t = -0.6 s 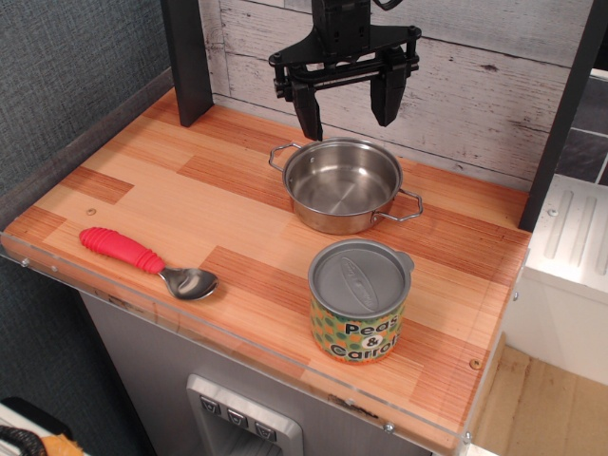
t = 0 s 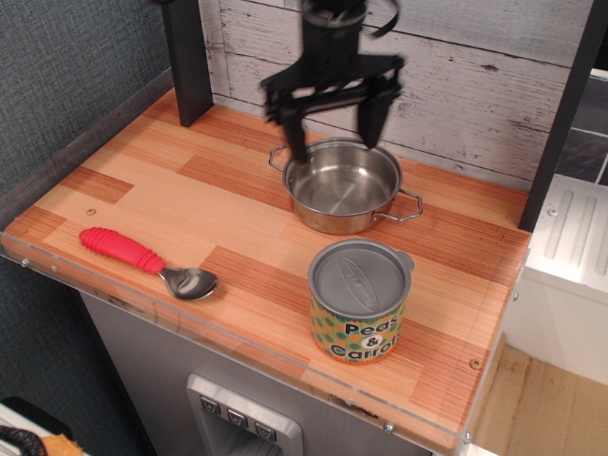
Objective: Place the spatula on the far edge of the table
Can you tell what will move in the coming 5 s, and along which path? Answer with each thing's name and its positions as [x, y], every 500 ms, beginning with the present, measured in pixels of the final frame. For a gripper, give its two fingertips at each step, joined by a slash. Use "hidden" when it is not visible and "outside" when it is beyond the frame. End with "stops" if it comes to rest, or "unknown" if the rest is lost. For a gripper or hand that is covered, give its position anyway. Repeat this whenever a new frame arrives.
red-handled spoon: [147, 262] [147, 262] [147, 262] [147, 262] [147, 262] [154, 253] [148, 235] [137, 216] [133, 191] [141, 164] [169, 156]
black robot gripper: [301, 161]/[370, 147] [237, 190]/[298, 169] [173, 220]/[227, 191] [119, 247]/[166, 211] [118, 266]/[159, 230] [124, 271]/[156, 236] [122, 254]/[142, 226] [116, 235]/[126, 214] [120, 212]/[117, 196] [138, 187]/[123, 172] [164, 183]/[146, 167]

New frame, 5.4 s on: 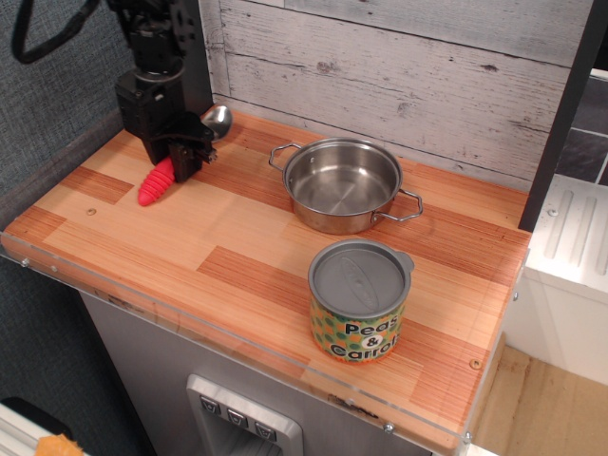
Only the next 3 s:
black robot gripper: [181, 180]/[163, 166] [182, 183]/[154, 164] [181, 177]/[149, 152] [176, 160]/[150, 124] [198, 183]/[195, 140] [227, 215]/[251, 166] [244, 235]/[285, 181]

